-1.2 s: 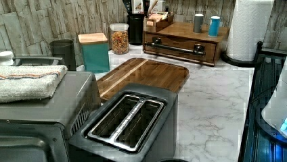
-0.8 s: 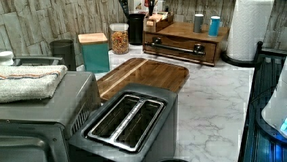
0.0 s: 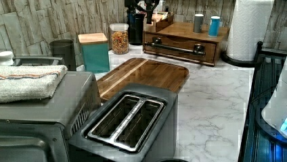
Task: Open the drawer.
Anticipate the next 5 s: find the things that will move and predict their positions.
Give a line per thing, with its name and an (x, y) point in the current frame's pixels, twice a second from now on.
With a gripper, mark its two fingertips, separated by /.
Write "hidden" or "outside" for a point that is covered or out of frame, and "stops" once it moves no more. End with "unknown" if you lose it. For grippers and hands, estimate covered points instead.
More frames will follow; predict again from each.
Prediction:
wooden drawer with black handle: (179, 48) (179, 48) (179, 48) (179, 48) (179, 48) (179, 48) (179, 48) (179, 48) (178, 49) (176, 50) (170, 55)
black robot gripper: (132, 26)/(149, 21) (147, 27)/(161, 21) (157, 34)/(169, 27) (159, 40)/(171, 33) (161, 47)/(173, 39) (164, 53)/(175, 45) (165, 57)/(176, 49) (164, 60)/(175, 51) (165, 64)/(176, 54) (160, 66)/(172, 56) (149, 75)/(164, 64)

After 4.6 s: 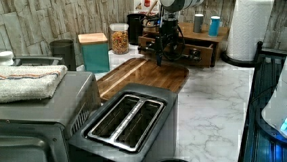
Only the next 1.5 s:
wooden drawer with black handle: (176, 51) (169, 57) stops
black robot gripper: (159, 66)/(172, 56) (146, 78)/(162, 65) stops

